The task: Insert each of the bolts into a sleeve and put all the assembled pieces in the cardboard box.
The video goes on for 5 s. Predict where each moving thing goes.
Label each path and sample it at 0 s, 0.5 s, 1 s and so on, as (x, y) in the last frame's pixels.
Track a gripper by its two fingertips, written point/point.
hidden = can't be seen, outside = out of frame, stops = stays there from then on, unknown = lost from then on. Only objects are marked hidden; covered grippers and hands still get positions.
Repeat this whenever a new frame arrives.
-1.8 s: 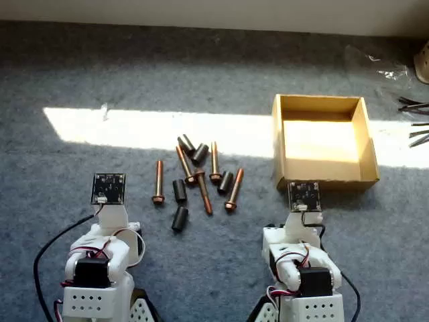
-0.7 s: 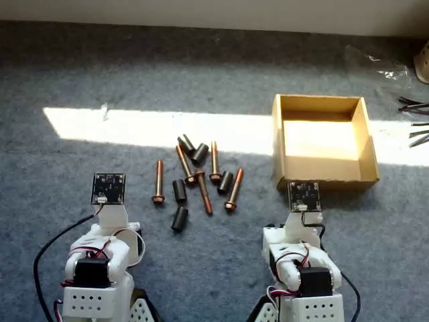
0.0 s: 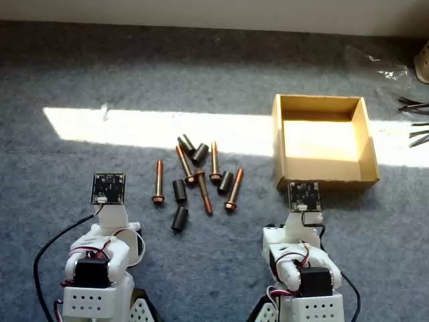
left gripper: (127, 233)/(131, 233) (127, 233)/(131, 233) (129, 222)/(133, 223) (125, 217)/(129, 217) (122, 211)/(126, 212) (119, 207)/(123, 207) (116, 202)/(120, 203) (117, 199)/(121, 199) (121, 196)/(125, 197) stops
right gripper: (278, 229)/(283, 229) (278, 228)/(282, 227) (273, 219)/(278, 218) (277, 218)/(281, 217) (280, 218)/(284, 216) (267, 206)/(271, 204) (250, 192)/(255, 190) (235, 184)/(241, 182) (226, 181)/(238, 181) (221, 180)/(237, 182) (222, 180)/(237, 184)

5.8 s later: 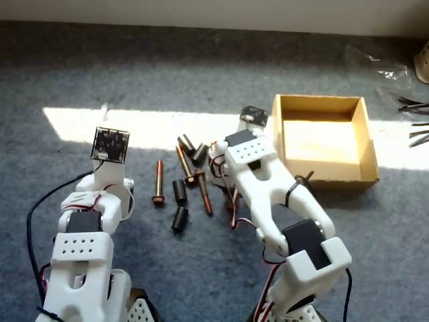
black cylindrical sleeve: (225, 182) (227, 183) (227, 183) (227, 183) (227, 183) (227, 183) (228, 184) (228, 184) (226, 182) (221, 170) hidden
left gripper: (119, 196)/(123, 197) (110, 195)/(114, 195) (110, 195)/(114, 195) (110, 195)/(114, 195) (110, 195)/(114, 195) (110, 195)/(114, 195) (110, 195)/(114, 196) (111, 197)/(115, 197) (111, 197)/(115, 197) (111, 197)/(115, 197) (116, 196)/(120, 197)
right gripper: (222, 181)/(237, 188) (222, 181)/(238, 186) (221, 182)/(237, 186) (221, 183)/(237, 186) (221, 184)/(237, 186) (221, 185)/(237, 185) (222, 186)/(236, 184) (222, 187)/(235, 184) (220, 185)/(233, 180) (214, 173)/(227, 168) (215, 169)/(229, 164)

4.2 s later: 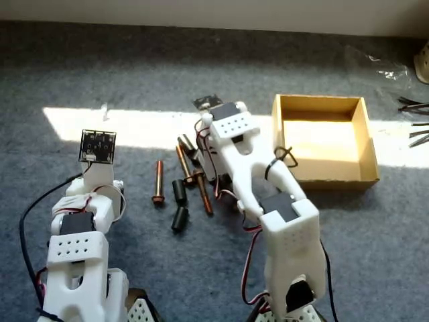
copper-colored flange bolt: (159, 183) (159, 183) (159, 183) (159, 183) (159, 183) (159, 183) (159, 183) (156, 184) (151, 186) (148, 187) (150, 182)
black cylindrical sleeve: (225, 180) (218, 163) hidden hidden hidden (235, 188) stops
left gripper: (111, 197)/(115, 197) (111, 197)/(115, 197) (120, 196)/(124, 197) (129, 196)/(133, 197) (142, 191)/(148, 193) (150, 188)/(160, 190) (150, 187)/(164, 191) (148, 187)/(159, 192) (142, 185)/(147, 192) (136, 183)/(136, 193) (138, 178)/(138, 191)
right gripper: (219, 183)/(232, 178) (211, 166)/(225, 161) (218, 171)/(232, 166) (225, 177)/(239, 172) (228, 184)/(241, 179) (229, 188)/(242, 183) stops

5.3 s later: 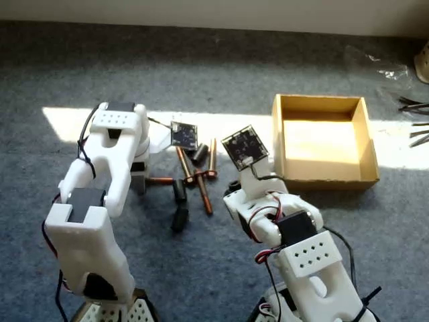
copper-colored flange bolt: (151, 181) (151, 181) (151, 181) (151, 181) (151, 181) (151, 181) (151, 181) (150, 182) (149, 182) (137, 188) (123, 194)
left gripper: (139, 174)/(141, 194) (139, 161)/(151, 178) (141, 166)/(165, 172) (139, 186)/(161, 175) (136, 189)/(151, 173) (138, 188)/(148, 174) (139, 190)/(146, 175) (137, 187)/(144, 175) (135, 184)/(142, 175) (127, 183)/(135, 179) (119, 183)/(128, 183)

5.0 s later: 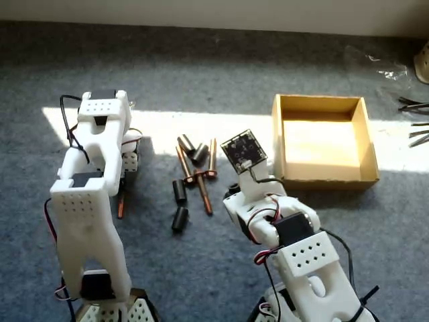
copper-colored flange bolt: (122, 196) (134, 166) (145, 137) (147, 123) hidden (151, 117) (168, 128) (178, 138) (187, 146) (187, 146) (186, 150)
black cylindrical sleeve: (235, 191) (233, 188) (231, 185) (227, 180) (218, 178) (206, 175) (199, 175) (198, 178) stops
left gripper: (118, 184)/(127, 185) (131, 155)/(141, 157) (144, 125)/(155, 128) (145, 109)/(158, 112) (142, 109)/(158, 112) (143, 113)/(162, 115) (160, 125)/(178, 126) (170, 134)/(189, 135) (179, 142)/(197, 144) (179, 142)/(197, 144) (178, 146)/(196, 148)
right gripper: (229, 192)/(241, 186) (226, 189)/(239, 183) (223, 186)/(237, 180) (219, 180)/(233, 175) (210, 178)/(225, 173) (197, 177)/(211, 169) (189, 176)/(204, 166) (188, 179)/(203, 169) (190, 184)/(204, 174) (190, 184)/(204, 174) (189, 180)/(203, 170)

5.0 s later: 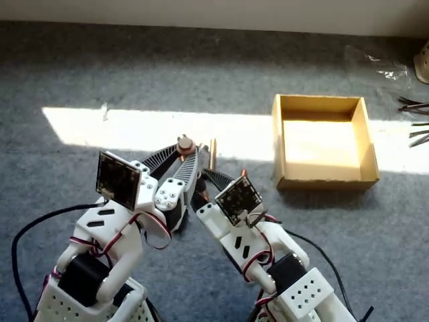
copper-colored flange bolt: (186, 150) (179, 154) (177, 154) (178, 155) (179, 156) (181, 160) (186, 167) (188, 171) (200, 172) (234, 167) (266, 163)
black cylindrical sleeve: (198, 180) (196, 178) (193, 178) (191, 182) (191, 182) (192, 182) (192, 181) (192, 181) (201, 178) (235, 172) (266, 168)
left gripper: (178, 146)/(196, 148) (171, 150)/(189, 152) (169, 149)/(187, 152) (170, 150)/(189, 152) (171, 151)/(189, 153) (173, 155)/(191, 157) (178, 163)/(195, 166) (172, 160)/(199, 167) (155, 148)/(195, 160) (143, 144)/(169, 150) (143, 147)/(147, 147)
right gripper: (189, 180)/(203, 170) (188, 179)/(203, 168) (185, 179)/(201, 169) (183, 184)/(197, 173) (183, 184)/(198, 173) (184, 183)/(200, 172) (185, 182)/(200, 172) (185, 182)/(200, 171) (193, 177)/(208, 167) (225, 169)/(242, 161) (257, 165)/(275, 161)

